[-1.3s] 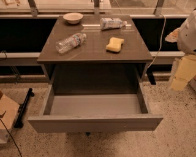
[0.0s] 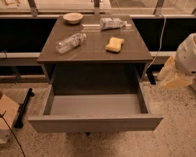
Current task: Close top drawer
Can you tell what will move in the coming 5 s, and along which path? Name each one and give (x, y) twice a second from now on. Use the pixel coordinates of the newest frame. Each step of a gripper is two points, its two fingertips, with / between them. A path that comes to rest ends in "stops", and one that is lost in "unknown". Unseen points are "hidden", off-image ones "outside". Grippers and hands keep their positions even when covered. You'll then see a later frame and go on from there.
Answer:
gray top drawer: (96, 99) (96, 99) (96, 99) (96, 99) (96, 99) (96, 99) (96, 99) (96, 99) (96, 95) (96, 93) (96, 92)
robot gripper with yellow fingers: (158, 78)/(160, 86) (158, 79)/(159, 85) (155, 84)/(156, 90) (151, 93)/(152, 99) (148, 99)/(149, 105) (145, 106)/(146, 112) (142, 114)/(142, 120) (141, 119)/(141, 124) (138, 118)/(139, 124) (133, 115)/(134, 120) (130, 113)/(130, 118)

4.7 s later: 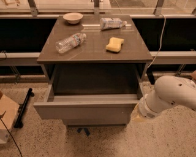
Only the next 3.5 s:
gray top drawer: (96, 92) (96, 92) (96, 90) (96, 89) (96, 87) (96, 85) (95, 82) (95, 80)
robot gripper with yellow fingers: (132, 114)/(133, 119) (128, 112)/(129, 117) (125, 109)/(125, 114) (122, 106)/(122, 110) (120, 103)/(120, 107) (120, 99)/(119, 105) (120, 93)/(118, 103) (119, 86)/(116, 101)

